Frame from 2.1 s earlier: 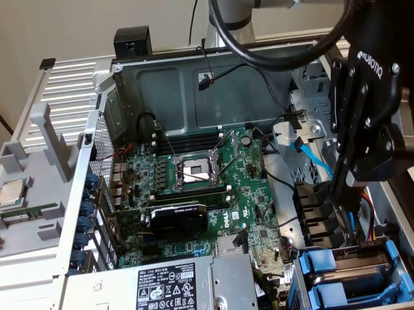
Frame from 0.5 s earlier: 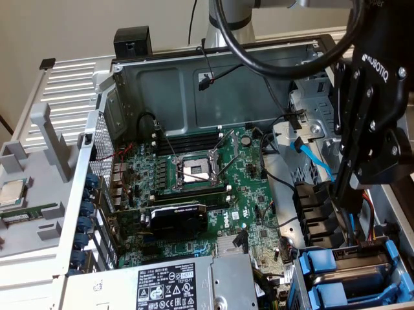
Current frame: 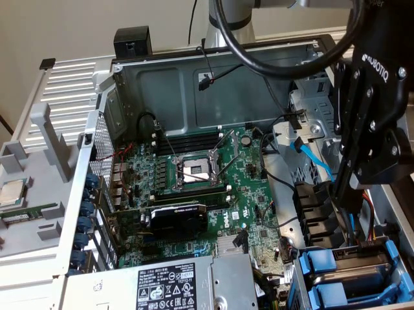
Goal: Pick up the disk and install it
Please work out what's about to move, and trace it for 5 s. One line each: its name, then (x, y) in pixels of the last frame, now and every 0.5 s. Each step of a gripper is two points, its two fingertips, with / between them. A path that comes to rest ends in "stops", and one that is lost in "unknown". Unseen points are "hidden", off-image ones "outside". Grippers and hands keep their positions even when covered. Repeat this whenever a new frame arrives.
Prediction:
black Robotiq gripper: (343, 207)/(351, 212) (345, 211)/(352, 217) (347, 216)/(354, 221) (347, 219)/(354, 224) (346, 221)/(353, 226) (346, 223)/(353, 227) (346, 223)/(353, 228) (346, 225)/(352, 229) (346, 227)/(352, 232) (345, 231)/(351, 236) (346, 234)/(351, 240)

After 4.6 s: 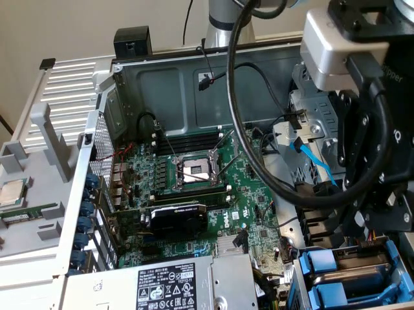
black Robotiq gripper: (345, 232)/(351, 237) (346, 235)/(351, 240) (347, 238)/(352, 243) (346, 239)/(351, 245) (344, 241)/(349, 247) (343, 242)/(348, 248) (342, 244)/(347, 250) (341, 244)/(345, 251) (338, 242)/(342, 248) stops

